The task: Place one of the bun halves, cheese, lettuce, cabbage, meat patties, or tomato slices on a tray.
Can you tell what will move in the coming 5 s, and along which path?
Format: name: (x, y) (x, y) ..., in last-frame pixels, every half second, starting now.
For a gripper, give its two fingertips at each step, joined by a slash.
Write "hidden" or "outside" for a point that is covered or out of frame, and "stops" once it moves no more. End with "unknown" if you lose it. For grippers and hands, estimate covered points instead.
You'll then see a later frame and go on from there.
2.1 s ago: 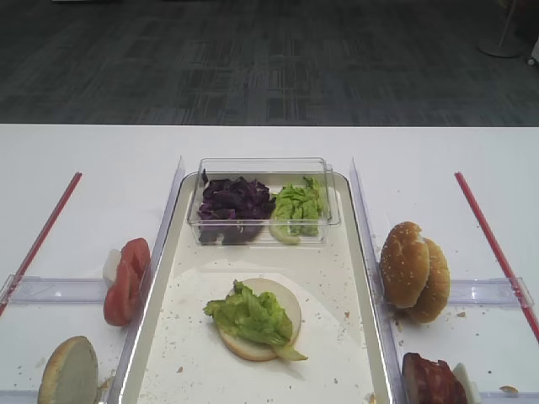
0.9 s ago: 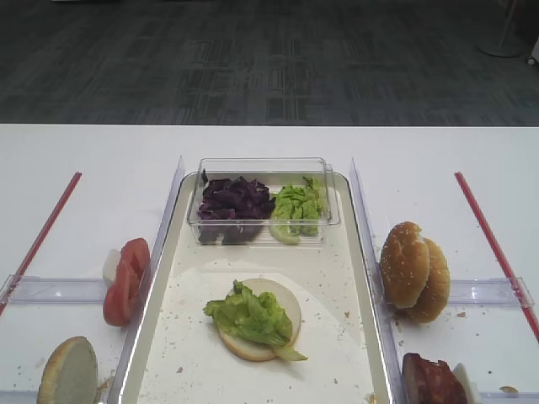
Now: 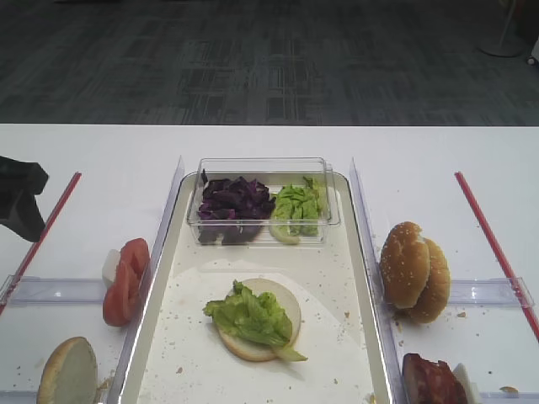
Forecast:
robot's left gripper: outside/(29, 234) (5, 249)/(43, 250) (40, 234)/(77, 235) (98, 246)/(135, 251) (100, 257)/(139, 260) (112, 268)/(146, 270) (127, 258)/(160, 258) (131, 256)/(160, 256) (131, 270)/(159, 270) (135, 265)/(157, 266) (136, 262)/(158, 262)

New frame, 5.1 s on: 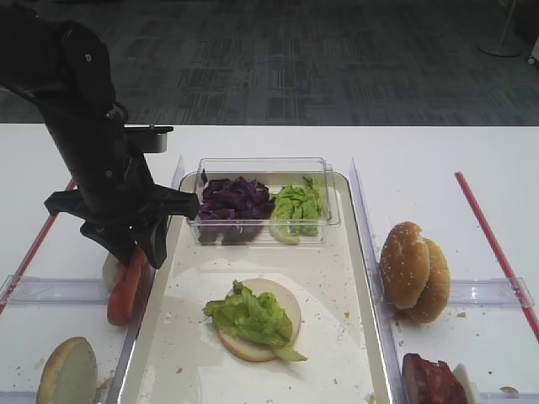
red tomato slice: (134, 271) (135, 271) (132, 270) (132, 269) (131, 269) (128, 256) (128, 238) (172, 239) (232, 248) (246, 250) (256, 254)
robot's left gripper: (137, 263)/(158, 263) (138, 262)/(156, 262) (133, 260)/(145, 260) (135, 260)/(140, 260) (133, 260)/(139, 260) (129, 244)/(134, 244) (123, 213)/(129, 213) (180, 219)/(184, 219) (230, 232)/(235, 231) (247, 237)/(251, 236) (263, 240)/(267, 238)

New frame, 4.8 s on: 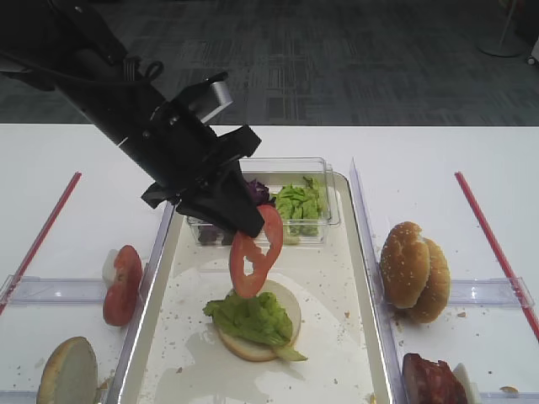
red tomato slice: (256, 251) (255, 262) (254, 274) (256, 286) (261, 298) (264, 311) (257, 322) (254, 321) stops
robot's left gripper: (254, 234)/(259, 232) (283, 267)/(288, 266) (268, 289)/(272, 288) (254, 261)/(257, 260) (259, 280)/(263, 277) (263, 293)/(266, 290) (243, 311)/(247, 310) (243, 306)/(247, 304) (243, 300)/(247, 299) (240, 298)/(251, 296) (242, 291)/(262, 286)

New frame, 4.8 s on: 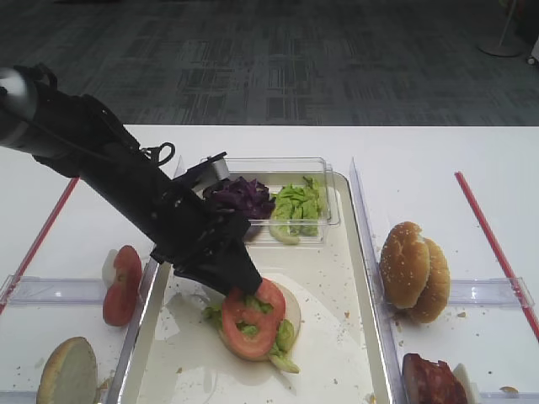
robot's left gripper: (242, 293)/(257, 290) (239, 291)/(266, 286) (239, 296)/(267, 290) (221, 269)/(251, 266) (195, 211)/(229, 215) (172, 199)/(207, 211) (162, 195)/(196, 209) (95, 178)/(131, 188) (35, 173)/(75, 178) (37, 174)/(77, 178) (24, 193)/(66, 197)

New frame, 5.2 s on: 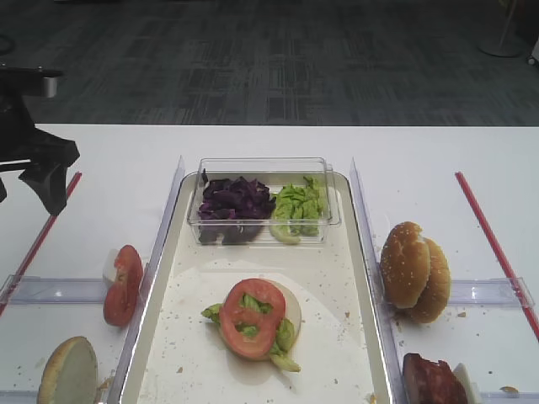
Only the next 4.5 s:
robot's left gripper: (9, 203)/(53, 207) outside outside outside stops

